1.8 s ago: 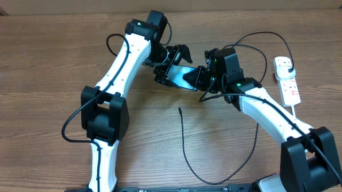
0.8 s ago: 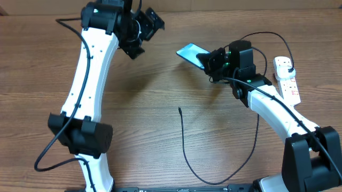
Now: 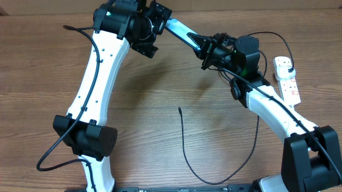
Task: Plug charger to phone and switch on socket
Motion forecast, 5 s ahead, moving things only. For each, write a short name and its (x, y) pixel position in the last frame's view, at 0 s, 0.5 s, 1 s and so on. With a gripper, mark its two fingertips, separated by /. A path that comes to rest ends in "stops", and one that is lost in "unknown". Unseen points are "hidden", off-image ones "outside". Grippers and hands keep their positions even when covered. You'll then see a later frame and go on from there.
blue-screen Galaxy phone: (184, 35) (181, 40) (179, 42) (179, 42) (179, 42) (179, 42) (180, 41) (180, 41) (181, 40) (180, 41) (179, 43)
robot's left gripper: (156, 47)/(168, 19) (157, 47)/(168, 19) (163, 48)/(175, 19) (165, 44)/(173, 25) (167, 44)/(175, 26) (170, 43)/(176, 29) (174, 37)/(177, 31) (175, 36)/(177, 30) (174, 37)/(178, 30) (169, 50)/(181, 21) (164, 48)/(175, 20)
robot's right gripper: (188, 37)/(188, 37) (183, 42)/(183, 42) (181, 43)/(181, 43) (181, 43)/(181, 43) (181, 42)/(181, 42) (181, 42)/(181, 42) (183, 40)/(183, 40) (183, 38)/(183, 38) (183, 39)/(183, 39) (180, 43)/(180, 43) (180, 43)/(180, 43)

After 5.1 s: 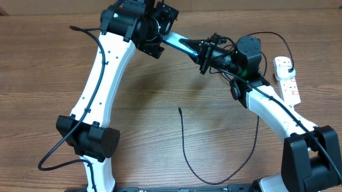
blue-screen Galaxy phone: (178, 43) (182, 41) (183, 41) (184, 41) (184, 41) (184, 40) (183, 40) (182, 40) (184, 38) (187, 34) (190, 27)
robot's left gripper: (163, 48)/(175, 20) (163, 43)/(171, 24) (164, 42)/(171, 25) (164, 42)/(171, 25) (165, 39)/(169, 28) (166, 35)/(169, 29) (166, 33)/(169, 27) (163, 35)/(167, 27) (159, 45)/(173, 17) (163, 31)/(177, 3) (158, 18)/outside
robot's right gripper: (181, 43)/(181, 43) (183, 42)/(183, 42) (184, 42)/(184, 42) (186, 40)/(186, 40) (186, 41)/(186, 41) (185, 41)/(185, 41) (185, 39)/(185, 39) (183, 40)/(183, 40) (185, 40)/(185, 40) (193, 36)/(193, 37) (196, 28)/(196, 28)

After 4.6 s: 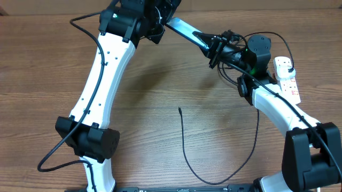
blue-screen Galaxy phone: (188, 33) (190, 25) (192, 18) (194, 19) (196, 20) (197, 20) (198, 20) (197, 21) (196, 21) (196, 20) (172, 15)
robot's left gripper: (162, 27)/outside (158, 16)/outside (167, 11)/outside (183, 11)/outside (184, 7)/outside (186, 5)/outside (188, 4)/outside (188, 4)/outside (189, 2)/(190, 1) (188, 1)/(188, 1) outside
robot's right gripper: (194, 35)/(194, 35) (197, 27)/(197, 27) (200, 22)/(200, 22) (201, 22)/(201, 22) (201, 22)/(201, 22) (201, 22)/(201, 22) (200, 21)/(200, 21) (198, 21)/(198, 21) (198, 22)/(198, 22) (194, 20)/(189, 29) (197, 14)/(185, 39)

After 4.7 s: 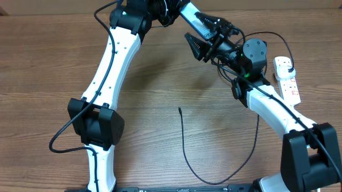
blue-screen Galaxy phone: (196, 19) (156, 13) (141, 24) (133, 38) stops
robot's left gripper: (187, 1)/(188, 1) outside (136, 9)/(136, 9) (140, 14)/(140, 14) stops
robot's right gripper: (196, 15)/(186, 35) (200, 17)/(190, 41) (187, 59)/(189, 74) (172, 114)/(192, 120) (184, 113)/(208, 112) (180, 113)/(201, 108) (175, 120)/(192, 115) (178, 118)/(187, 115) (177, 116)/(184, 114) (178, 117)/(183, 116) (179, 117)/(181, 117)

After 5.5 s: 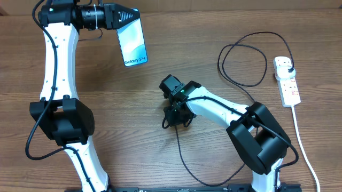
blue-screen Galaxy phone: (132, 38) (120, 30) (121, 23) (120, 18) (121, 22) (122, 26) (122, 28) (124, 29) (127, 30) stops
black charger cable plug: hidden (139, 110) (134, 74) (135, 58) (135, 60) (136, 60) (136, 61) stops
robot's left gripper: (138, 14)/(139, 14) (126, 4)/(126, 4) outside outside outside (125, 0)/(125, 0) (125, 2)/(125, 1) (125, 4)/(125, 4) (131, 5)/(131, 5) stops
robot's right gripper: (174, 122)/(174, 122) (140, 115)/(141, 115) (135, 78)/(135, 78) (136, 66)/(136, 66) (137, 68)/(137, 68) (137, 67)/(137, 67) stops

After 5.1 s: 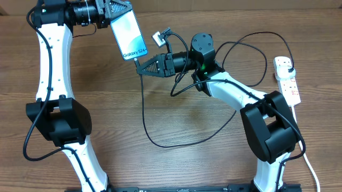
blue-screen Galaxy phone: (128, 31) (128, 31) (128, 31) (128, 31) (133, 33) (130, 34) (115, 37) (131, 44) (144, 52) (154, 60) (163, 67)
black charger cable plug: (137, 62) (137, 62) (138, 62) (138, 62) (141, 63) (139, 65) (127, 67) (139, 74) (150, 80) (158, 86) (165, 91)
robot's left gripper: (131, 8)/(131, 7) (130, 8)/(130, 7) (130, 8)/(130, 8) (131, 8)/(132, 8) (138, 10)/(138, 10) (133, 10)/(134, 10) (118, 14)/(118, 14) (131, 22)/(131, 22) (149, 31)/(149, 30) (161, 43)/(161, 43) (168, 55)/(169, 55)
robot's right gripper: (139, 70)/(139, 70) (139, 70)/(139, 70) (141, 68)/(141, 68) (141, 68)/(141, 68) (142, 70)/(142, 70) (142, 68)/(142, 67) (163, 64)/(168, 72) (174, 82)/(190, 89) (192, 83)/(208, 88) (193, 80)/(209, 83) (193, 80)/(209, 82)

